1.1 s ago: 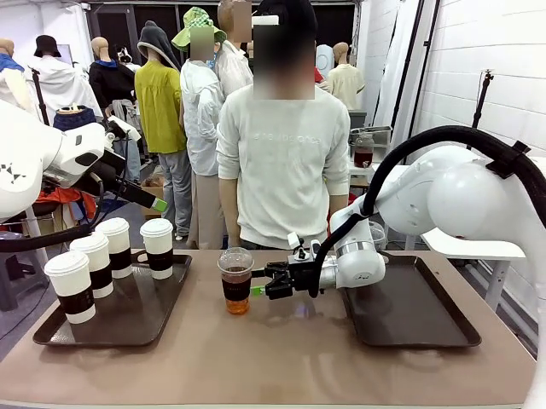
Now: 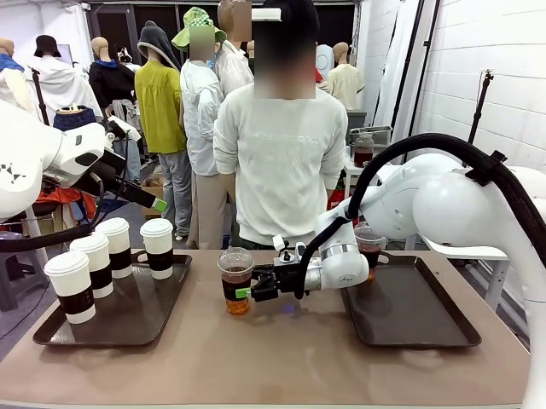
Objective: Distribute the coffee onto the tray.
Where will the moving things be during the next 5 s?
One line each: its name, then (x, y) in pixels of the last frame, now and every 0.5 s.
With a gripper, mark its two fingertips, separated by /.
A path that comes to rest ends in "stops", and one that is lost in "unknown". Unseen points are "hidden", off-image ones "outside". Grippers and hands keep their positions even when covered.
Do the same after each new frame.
clear plastic cup of coffee with black sleeve: (236, 281) (236, 281) (235, 280) (234, 278) (258, 254) (292, 244) (327, 248) (358, 253) (370, 263) (368, 267) (365, 273)
robot's right gripper: (238, 278)/(237, 293) (232, 280)/(231, 295) (228, 282)/(227, 292) (229, 279)/(227, 288) (249, 254)/(248, 262) (287, 246)/(286, 254) (322, 249)/(319, 258) (353, 253)/(350, 262) (367, 263)/(363, 272) (362, 267)/(358, 276) (360, 275)/(356, 283)

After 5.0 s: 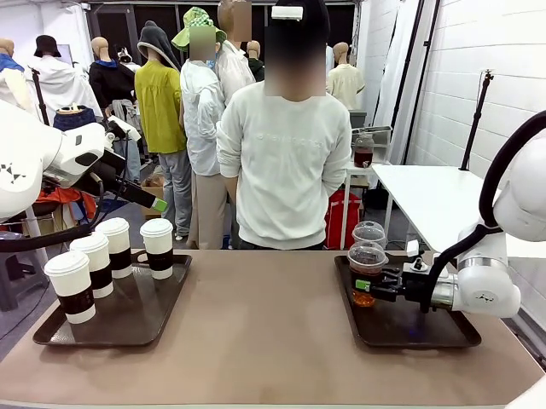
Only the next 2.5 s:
robot's right gripper: (360, 275)/(356, 283) (362, 275)/(357, 286) (368, 276)/(362, 289) (381, 279)/(373, 291) (395, 285)/(386, 297) (397, 285)/(388, 296)

